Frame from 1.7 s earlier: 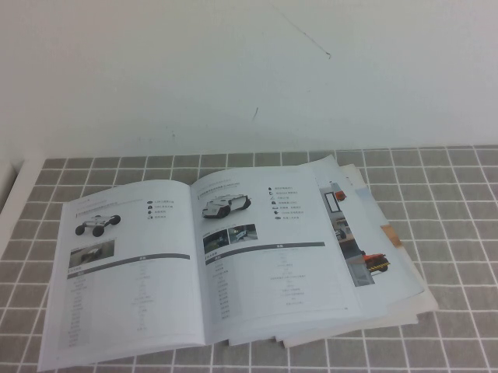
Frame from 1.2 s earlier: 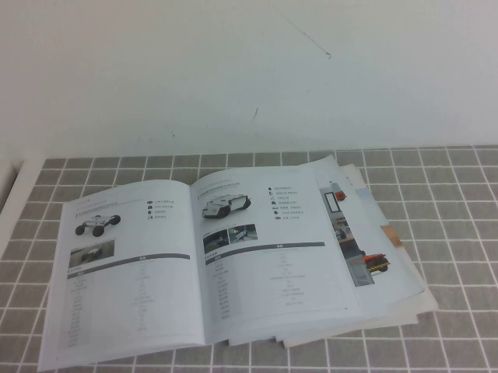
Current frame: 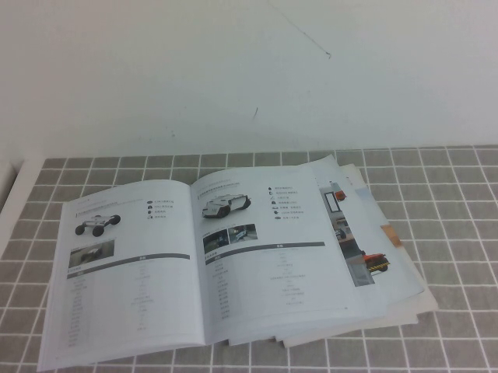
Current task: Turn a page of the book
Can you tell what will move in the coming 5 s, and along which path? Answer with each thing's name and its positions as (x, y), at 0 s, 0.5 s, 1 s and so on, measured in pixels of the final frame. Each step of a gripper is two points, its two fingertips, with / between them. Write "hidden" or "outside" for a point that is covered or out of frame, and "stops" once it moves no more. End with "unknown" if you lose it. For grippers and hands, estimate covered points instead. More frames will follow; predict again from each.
robot's left gripper: outside outside outside outside (108, 232)/(109, 232) (148, 278)/(148, 278) (153, 306)/(153, 306) (157, 305)/(157, 305) stops
robot's right gripper: outside outside outside outside (399, 258)/(406, 254) (340, 248)/(357, 243) (331, 278)/(347, 273) (325, 281)/(341, 276) (311, 257)/(326, 252) (340, 276)/(355, 269) (323, 282)/(339, 278)

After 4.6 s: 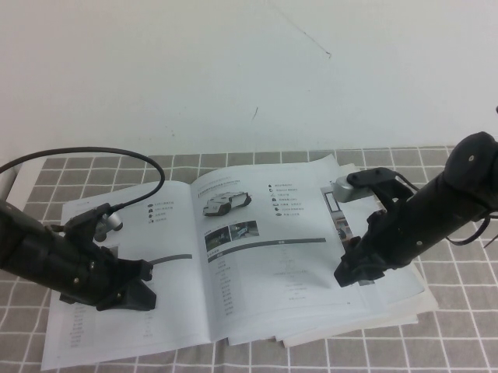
printed book page: (271, 246) (271, 246) (271, 246) (270, 244) (270, 244) (269, 243) (264, 239) stops
robot's right gripper: (338, 280)/(353, 273) (324, 283)/(340, 278) (334, 287)/(350, 281) (328, 285)/(344, 279) (317, 278)/(332, 274) (336, 283)/(353, 278) (324, 277)/(340, 273) (318, 266)/(333, 262) (314, 246)/(329, 241) (332, 278)/(348, 272) (318, 272)/(333, 267)

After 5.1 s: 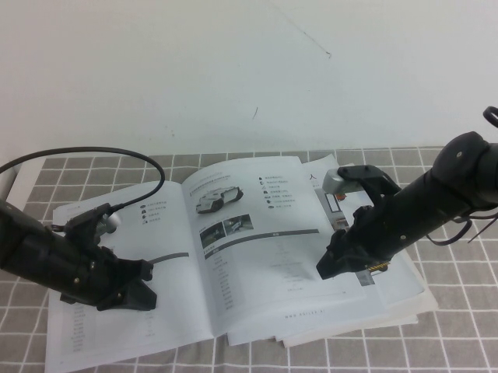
printed book page: (263, 237) (264, 238) (261, 235) (253, 228) (262, 236) (262, 236) (262, 236) (258, 234) (254, 233) (261, 236) (261, 235)
robot's right gripper: (319, 272)/(334, 268) (328, 276)/(344, 270) (328, 277)/(344, 271) (291, 263)/(304, 261) (299, 263)/(312, 259) (336, 267)/(353, 260) (326, 266)/(342, 260) (319, 271)/(335, 266) (281, 277)/(296, 271) (262, 260)/(276, 257) (328, 270)/(348, 261)

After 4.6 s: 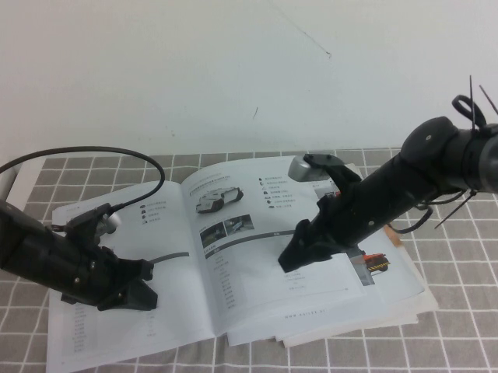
printed book page: (262, 236) (261, 235) (259, 233) (257, 232) (252, 230) (248, 228) (222, 220) (199, 224) (190, 219) (188, 217) (187, 216)
robot's left gripper: (158, 306)/(158, 306) (158, 307)/(158, 307) (158, 307)/(158, 307) (158, 306)/(158, 306) (158, 306)/(158, 306) (159, 306)/(159, 306) (159, 305)/(159, 305) (160, 299)/(161, 299) (137, 241)/(137, 241) (168, 316)/(168, 316) (175, 310)/(175, 310)
robot's right gripper: (277, 264)/(292, 259) (328, 273)/(348, 264) (312, 278)/(332, 272) (266, 267)/(283, 263) (319, 269)/(339, 257) (309, 275)/(328, 265) (239, 257)/(252, 254) (216, 263)/(228, 259) (203, 249)/(214, 244) stops

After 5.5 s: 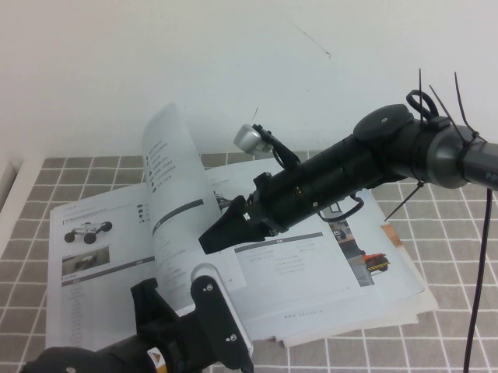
printed book page: (186, 214) (186, 213) (154, 217) (124, 230) (121, 255) (123, 267) stops
robot's left gripper: (208, 336)/(208, 336) (188, 327)/(188, 327) (188, 326)/(188, 326) (182, 322)/(182, 322) (199, 240)/(199, 240) (204, 246)/(204, 246) (206, 59)/(206, 59) (119, 260)/(119, 260) (48, 337)/(48, 337) (120, 345)/(120, 345) (114, 358)/(114, 358)
robot's right gripper: (201, 244)/(213, 241) (201, 245)/(213, 242) (228, 167)/(236, 166) (292, 224)/(292, 223) (297, 252)/(297, 252) (299, 254)/(299, 254) (342, 119)/(342, 119) outside outside outside outside

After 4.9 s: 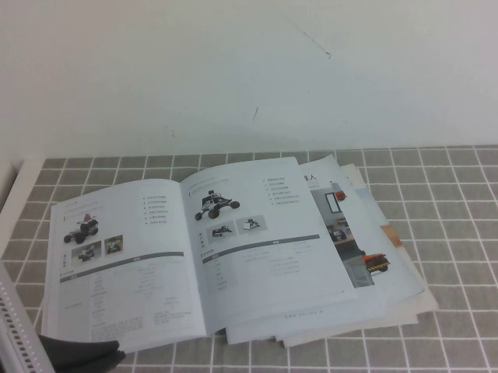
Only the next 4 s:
robot's left gripper: (115, 357)/(115, 357) (7, 243)/(7, 243) outside outside outside stops

